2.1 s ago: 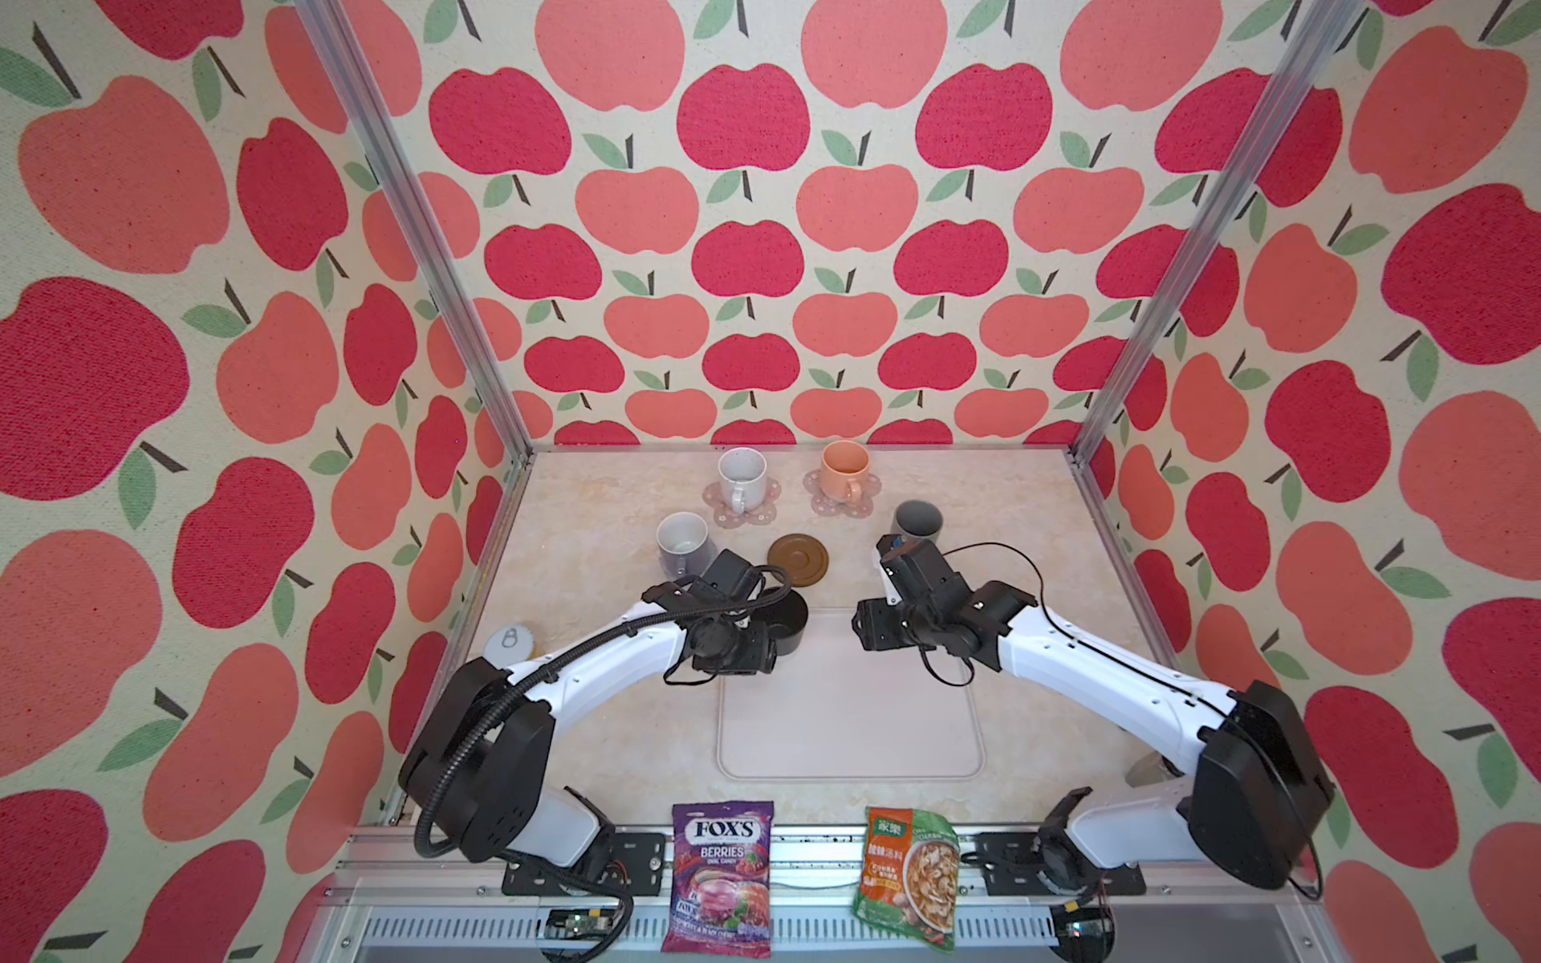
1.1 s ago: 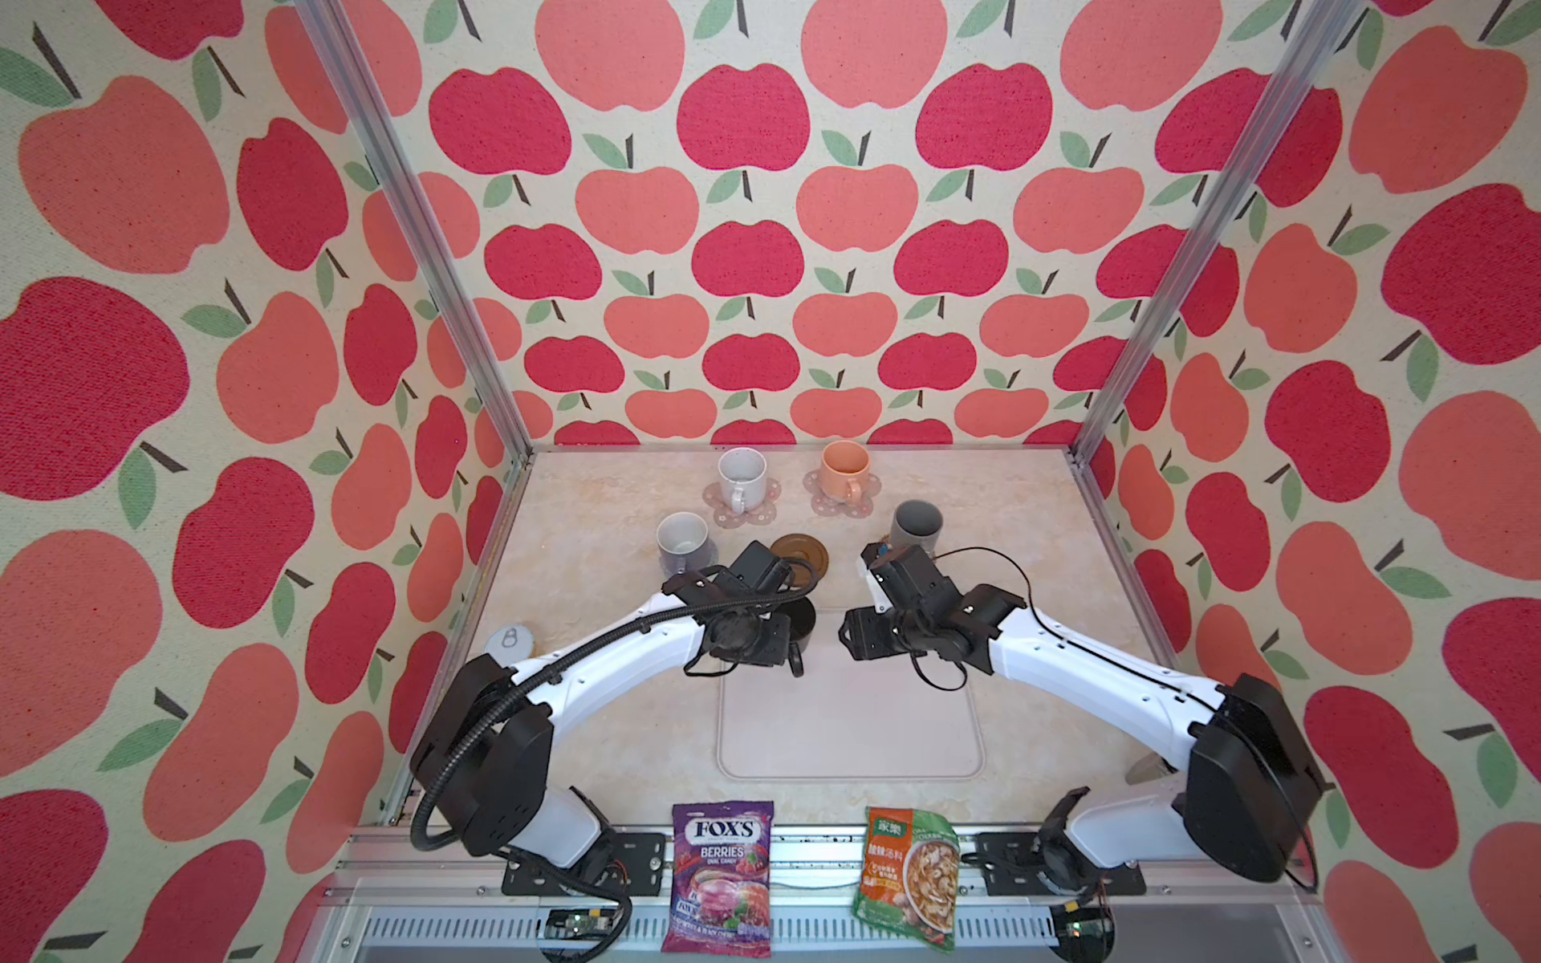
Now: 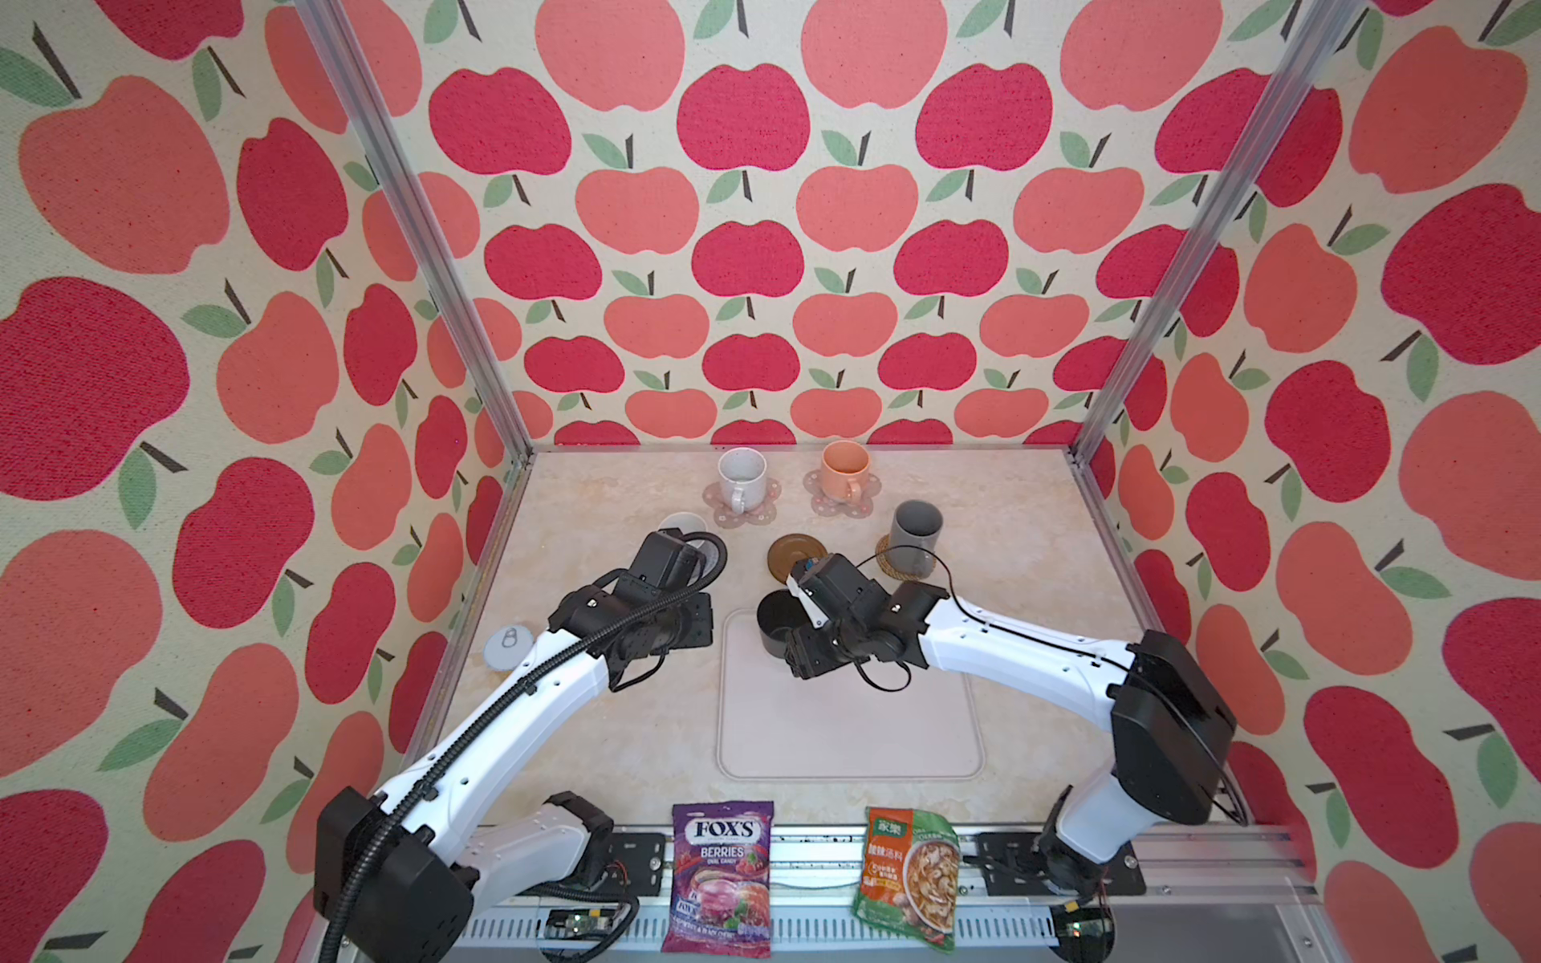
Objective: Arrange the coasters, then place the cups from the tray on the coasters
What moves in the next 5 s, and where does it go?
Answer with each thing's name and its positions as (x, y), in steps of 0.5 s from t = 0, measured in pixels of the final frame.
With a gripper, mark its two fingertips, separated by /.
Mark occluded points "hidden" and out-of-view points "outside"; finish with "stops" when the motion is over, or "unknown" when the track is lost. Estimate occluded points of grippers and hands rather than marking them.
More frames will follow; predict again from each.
black mug: (783, 626) (784, 626) (785, 626) (785, 626) (785, 626) (785, 626) (787, 624) (790, 621) (805, 615) (830, 595) (833, 573)
right gripper: (787, 652)/(811, 631) (792, 652)/(815, 631) (795, 654)/(816, 632) (794, 655)/(814, 634) (791, 654)/(810, 638) (790, 652)/(804, 642) (791, 651)/(803, 642) (792, 650)/(804, 640) (807, 646)/(819, 637) (829, 627)/(841, 620) (830, 607)/(842, 600)

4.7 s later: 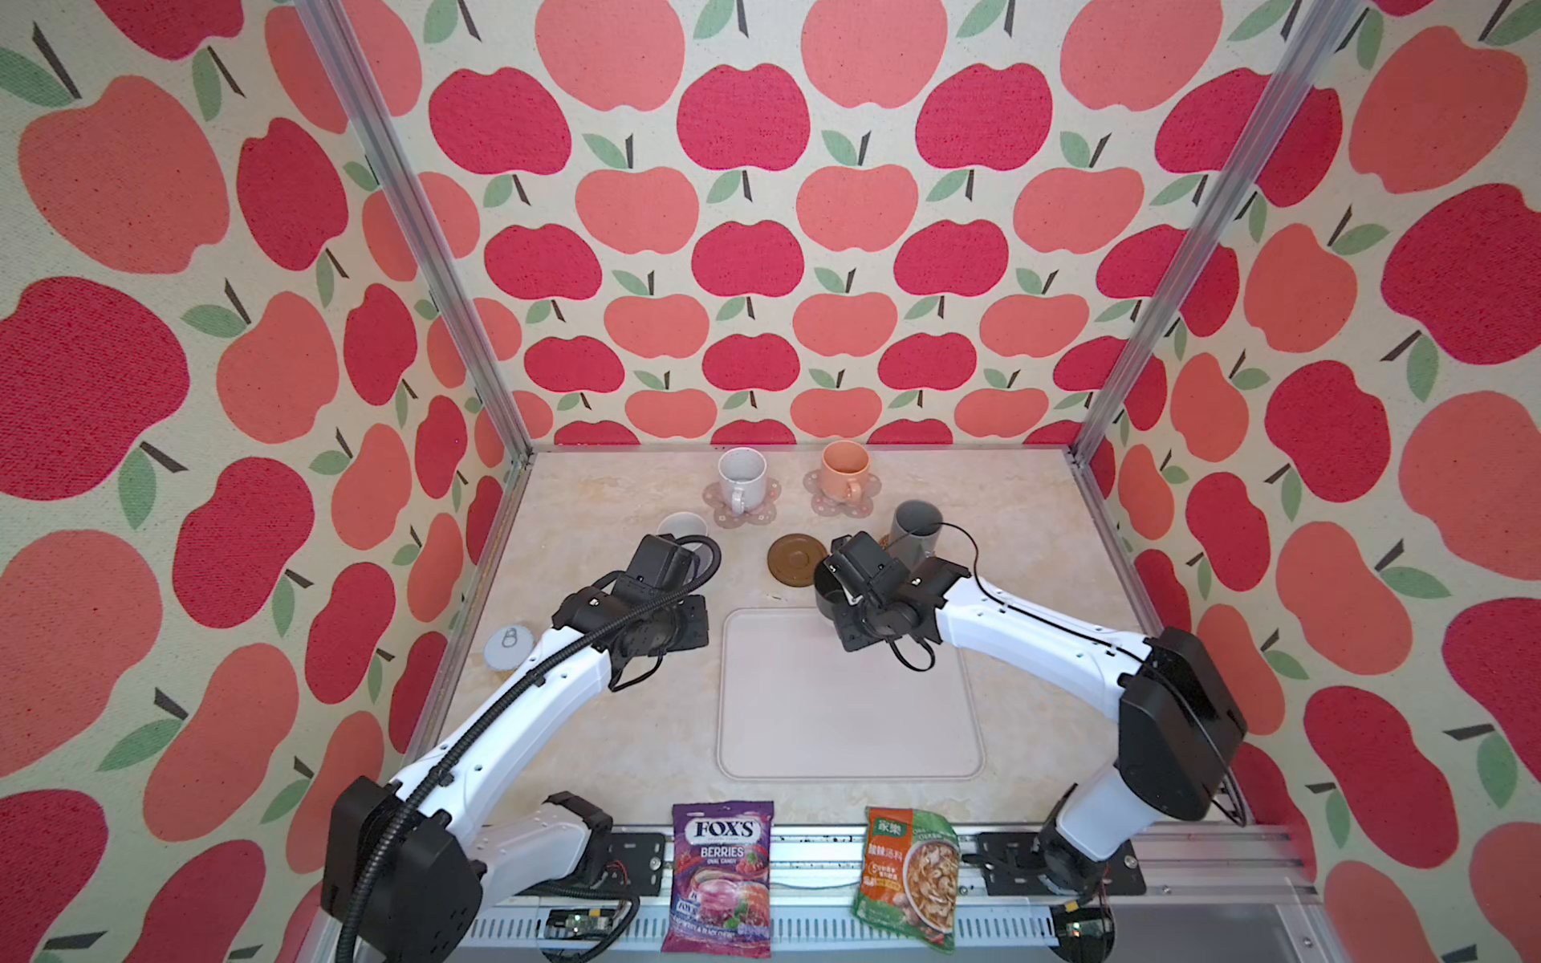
black mug: (838, 587) (830, 567) (817, 548) (804, 539) stops
right gripper: (836, 621)/(848, 614) (828, 600)/(840, 593) (813, 579)/(825, 572) (801, 566)/(813, 560) stops

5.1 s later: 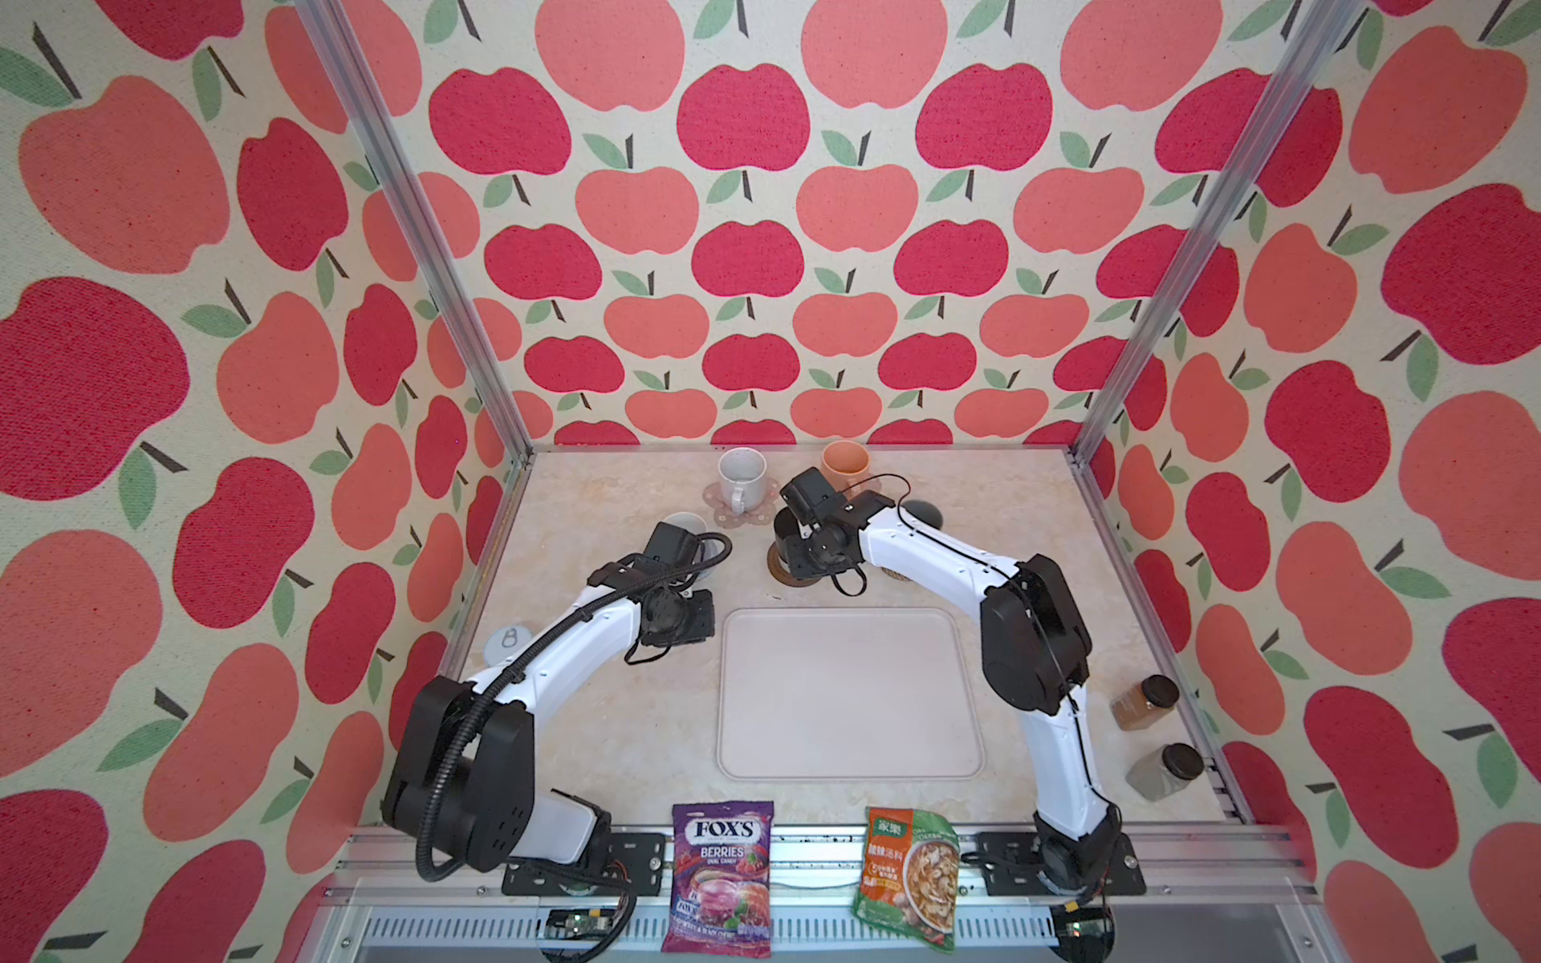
left gripper: (686, 616)/(710, 633) (676, 616)/(702, 634) (648, 614)/(681, 628) (615, 612)/(657, 627) (563, 612)/(618, 626) (523, 610)/(590, 621) (510, 606)/(589, 606) (505, 609)/(593, 585) (517, 610)/(603, 582) (536, 606)/(620, 585) (540, 597)/(625, 577)
right gripper: (792, 566)/(814, 554) (817, 566)/(842, 551) (894, 578)/(925, 565) (973, 593)/(1014, 585) (1019, 596)/(1069, 593) (1022, 588)/(1078, 587) (1012, 574)/(1077, 574) (1000, 567)/(1073, 569) (988, 572)/(1068, 577) (979, 577)/(1061, 580) (975, 577)/(1058, 579)

